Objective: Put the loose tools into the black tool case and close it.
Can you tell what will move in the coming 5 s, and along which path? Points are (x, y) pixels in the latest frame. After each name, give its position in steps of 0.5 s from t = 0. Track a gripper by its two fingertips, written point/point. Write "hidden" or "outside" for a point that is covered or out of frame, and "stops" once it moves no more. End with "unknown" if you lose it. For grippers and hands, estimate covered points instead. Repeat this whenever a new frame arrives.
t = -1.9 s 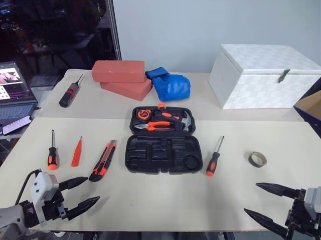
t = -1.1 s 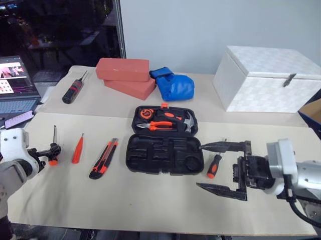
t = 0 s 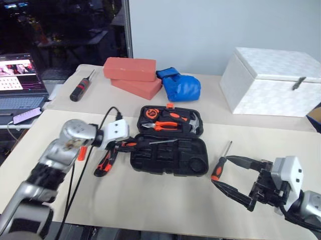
black and orange screwdriver: (143, 143) (153, 139) (155, 139) stops
black and orange screwdriver: (220, 164) (219, 163) (219, 163) (219, 163) (219, 163) (222, 163) (216, 160) (186, 150) (178, 148) stops
left gripper: (140, 142)/(139, 147) (147, 136)/(145, 140) (146, 135)/(144, 140) (159, 132)/(158, 135) (168, 136)/(167, 139) (168, 145)/(166, 164) (156, 147)/(156, 175) (128, 145)/(133, 171) (122, 143)/(131, 169) (121, 142)/(131, 167) (102, 138)/(114, 154)
right gripper: (225, 157)/(211, 180) (231, 154)/(214, 176) (230, 156)/(213, 179) (239, 148)/(218, 166) (234, 150)/(214, 161) (226, 156)/(215, 162) (216, 155)/(212, 160) (186, 146)/(184, 151) (179, 144)/(177, 149) (172, 139)/(174, 148) (169, 145)/(170, 150)

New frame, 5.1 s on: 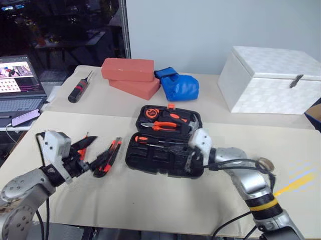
slim orange tester screwdriver: (83, 148) (91, 141) (101, 133) (146, 144) (153, 148) (152, 149) (151, 150) (148, 149) (151, 149) (152, 150) (154, 152)
orange and black utility knife: (108, 157) (108, 158) (109, 157) (109, 157) (108, 157) (108, 157) (108, 158) (106, 158) (112, 157) (138, 128) (147, 144)
left gripper: (97, 136)/(110, 151) (88, 136)/(102, 141) (98, 134)/(104, 138) (139, 140)/(140, 146) (147, 144)/(146, 151) (149, 138)/(148, 144) (154, 145)/(153, 149) (128, 121)/(134, 125) (108, 155)/(123, 160) (133, 128)/(137, 140) (144, 141)/(147, 155)
right gripper: (169, 147)/(169, 150) (171, 141)/(169, 157) (179, 143)/(177, 171) (203, 148)/(196, 177) (210, 155)/(199, 183) (210, 156)/(199, 183) (209, 154)/(198, 181) (206, 149)/(195, 176) (202, 145)/(191, 173) (210, 149)/(200, 177) (215, 151)/(205, 180)

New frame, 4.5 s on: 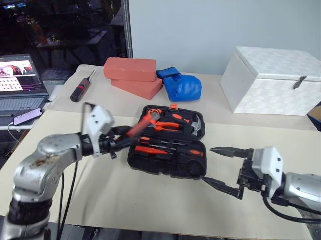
orange and black utility knife: (138, 128) (147, 144) (156, 159) (160, 169) stops
roll of black tape: hidden hidden hidden (266, 166) (266, 166) (265, 165) (266, 166) (263, 164) (240, 155) (201, 167) (199, 168)
left gripper: (133, 128)/(137, 140) (144, 141)/(147, 155) (155, 153)/(156, 170) (164, 155)/(162, 167) (159, 167)/(158, 170) (170, 157)/(169, 164) (178, 145)/(182, 172) (177, 145)/(180, 172) (165, 146)/(168, 174) (148, 148)/(152, 173) (142, 137)/(150, 155)
right gripper: (210, 149)/(200, 177) (215, 151)/(205, 180) (221, 153)/(211, 182) (224, 155)/(214, 183) (229, 155)/(216, 181) (253, 155)/(235, 173) (270, 158)/(257, 166) (262, 159)/(255, 164) (240, 155)/(233, 160) (202, 167)/(196, 173) (200, 157)/(192, 167)

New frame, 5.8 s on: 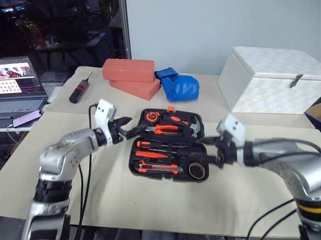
black tool case: (170, 146) (168, 140) (168, 133) (170, 134) (172, 143) (170, 147) (169, 151) (169, 151) (168, 146) (169, 132) (163, 143)
black and orange screwdriver: (157, 145) (156, 141) (156, 137) (157, 137) (158, 144) (158, 147) (159, 146) (159, 146) (158, 144) (157, 136) hidden
black and orange screwdriver: (182, 153) (181, 149) (180, 144) (181, 146) (182, 156) (181, 160) (182, 160) (183, 160) (182, 156) (180, 145) hidden
slim orange tester screwdriver: (153, 155) (152, 151) (152, 146) (152, 147) (152, 153) (151, 155) (151, 155) (152, 155) (151, 153) (152, 145) hidden
orange and black utility knife: (159, 168) (157, 163) (157, 158) (157, 159) (155, 166) (153, 169) (154, 170) (155, 170) (155, 167) (157, 158) hidden
roll of black tape: (197, 171) (196, 166) (195, 161) (195, 164) (193, 176) (191, 181) (192, 181) (193, 182) (193, 176) (194, 162) hidden
left gripper: (132, 119)/(147, 125) (134, 113)/(143, 120) (139, 110)/(142, 118) (140, 112)/(140, 120) (124, 127)/(124, 135) (115, 134)/(115, 143) (139, 121)/(138, 123) (151, 120)/(150, 123) (146, 118)/(145, 123) (139, 110)/(139, 114) (114, 128)/(115, 134)
right gripper: (197, 140)/(185, 156) (202, 124)/(195, 132) (201, 116)/(200, 122) (207, 120)/(208, 124) (222, 158)/(222, 161) (225, 177)/(224, 179) (217, 137)/(208, 142) (213, 135)/(210, 138) (207, 129)/(208, 132) (208, 117)/(208, 120) (218, 138)/(215, 143)

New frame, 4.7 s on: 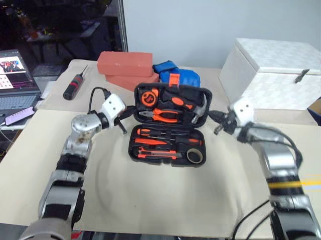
black tool case: (170, 125) (158, 155) (160, 155) (159, 144) (158, 132) (157, 130) (157, 129) (157, 129) (156, 129) (155, 128) (154, 127)
left gripper: (137, 107)/(136, 110) (99, 143)/(101, 149) (120, 153)/(119, 155) (134, 146)/(133, 148) (148, 138)/(147, 141) (153, 142)/(152, 145) (154, 148)/(153, 150) (154, 147)/(153, 150) stops
right gripper: (209, 112)/(208, 115) (224, 155)/(220, 162) (192, 194)/(192, 196) (192, 172)/(188, 176) (192, 149)/(183, 156) (184, 143)/(174, 152) (177, 141)/(167, 148) (172, 143)/(167, 146) (169, 142)/(166, 144) (171, 139)/(167, 141) (170, 136)/(167, 139)

